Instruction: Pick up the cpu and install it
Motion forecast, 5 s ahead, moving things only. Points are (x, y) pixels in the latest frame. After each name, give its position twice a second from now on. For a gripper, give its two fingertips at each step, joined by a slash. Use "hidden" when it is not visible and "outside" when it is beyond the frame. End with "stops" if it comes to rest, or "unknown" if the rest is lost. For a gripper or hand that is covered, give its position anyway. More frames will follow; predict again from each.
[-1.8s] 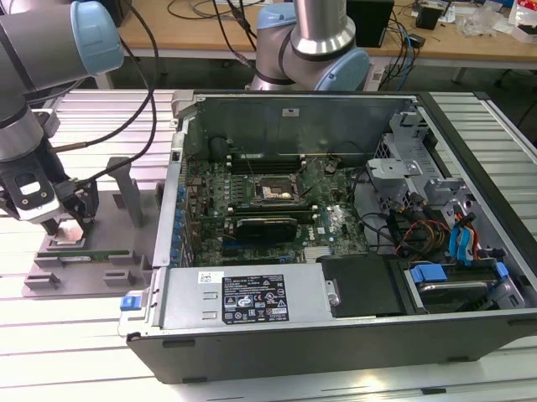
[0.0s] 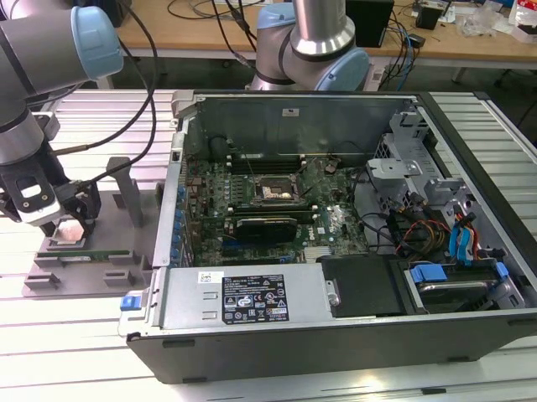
gripper: (92, 230)/(56, 232) (93, 231)/(57, 233) (90, 232)/(61, 233) (90, 232)/(61, 233) (90, 231)/(61, 233) (88, 231)/(59, 233) (84, 230)/(55, 232) stops

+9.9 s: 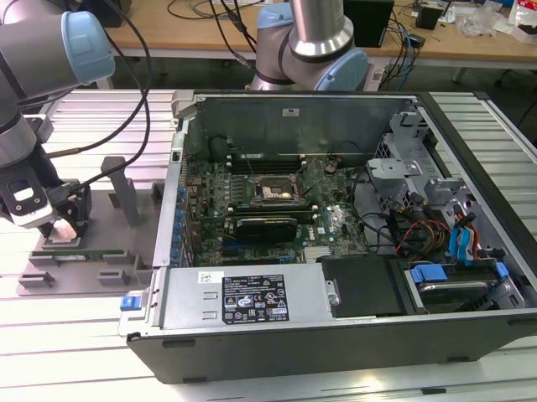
silver square CPU: (63, 233) (62, 232) (61, 230) (59, 227) (58, 226) (57, 224) (56, 224) stops
gripper: (83, 232)/(56, 233) (82, 230)/(54, 232) (82, 229)/(54, 231) (81, 227)/(52, 229) (80, 226)/(51, 227) (79, 225)/(51, 227) (79, 224)/(50, 226) (78, 223)/(49, 225) stops

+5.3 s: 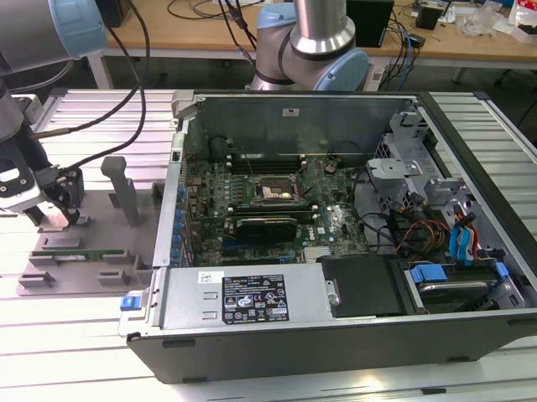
silver square CPU: (54, 220) (53, 220) (53, 219) (52, 218) (51, 217) (51, 216) (51, 216) (49, 214) (47, 211) stops
gripper: (76, 220)/(47, 221) (76, 219)/(46, 221) (75, 219)/(46, 220) (75, 218)/(46, 220) (74, 217)/(45, 218) (74, 216)/(44, 218) (73, 215)/(44, 217) (73, 215)/(43, 217) (73, 215)/(43, 216) (70, 209)/(39, 211) (69, 208)/(38, 209)

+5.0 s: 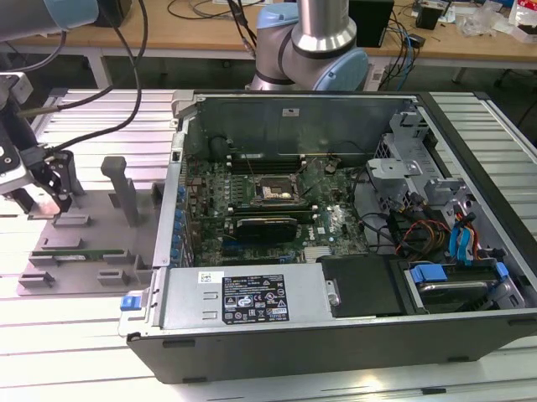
silver square CPU: (44, 208) (43, 206) (42, 205) (41, 203) (40, 202) (38, 199) (36, 196) (33, 191) (29, 184) (20, 172) (13, 161)
gripper: (69, 208)/(38, 209) (68, 206)/(37, 208) (67, 205)/(36, 207) (66, 204)/(35, 205) (65, 202)/(34, 204) (64, 200)/(32, 202) (62, 196)/(30, 198) (59, 192)/(27, 193) (54, 184)/(21, 186) (48, 173)/(13, 174) (42, 163)/(6, 164)

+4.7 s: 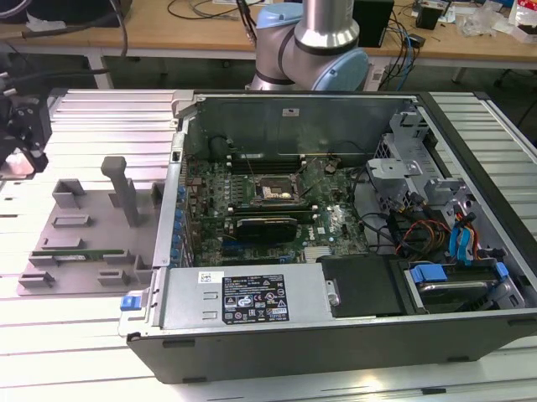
silver square CPU: (17, 167) (10, 157) (6, 149) (2, 141) (3, 137) (3, 134) (4, 131) (7, 128) (16, 128) (25, 129) (34, 129)
gripper: (46, 169)/(11, 171) (40, 160)/(4, 161) (35, 151)/outside (30, 143)/outside (26, 135)/outside (24, 132)/outside (27, 132)/outside (37, 132)/outside (45, 132)/(6, 133) (54, 132)/(15, 133) (64, 132)/(26, 133)

